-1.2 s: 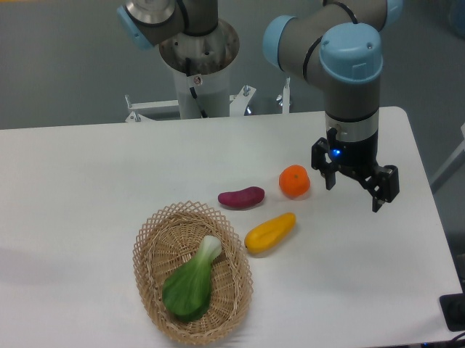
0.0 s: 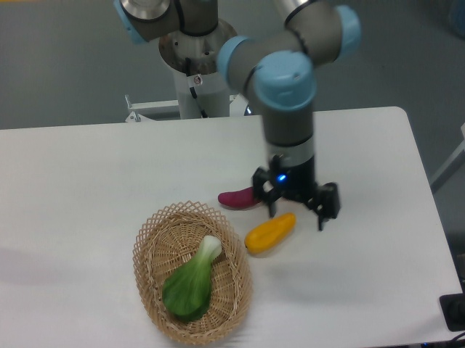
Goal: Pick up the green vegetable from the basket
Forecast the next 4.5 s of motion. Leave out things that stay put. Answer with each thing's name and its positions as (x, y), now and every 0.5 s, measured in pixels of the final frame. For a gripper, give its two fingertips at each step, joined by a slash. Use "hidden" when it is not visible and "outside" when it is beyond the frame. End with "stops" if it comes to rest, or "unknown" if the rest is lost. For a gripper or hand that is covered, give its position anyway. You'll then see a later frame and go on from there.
green bok choy: (191, 281) (191, 281) (191, 281) (191, 281) (191, 281) (187, 279) (192, 282) (217, 287) (269, 278) (314, 251)
gripper: (319, 223)/(275, 211) (250, 252)/(208, 243) (215, 257)/(178, 241) (214, 258)/(180, 240) (214, 255)/(181, 237) (210, 255)/(188, 244) (208, 253)/(201, 249) (230, 257)/(223, 254) (284, 253)/(276, 250) (336, 220)/(329, 217)

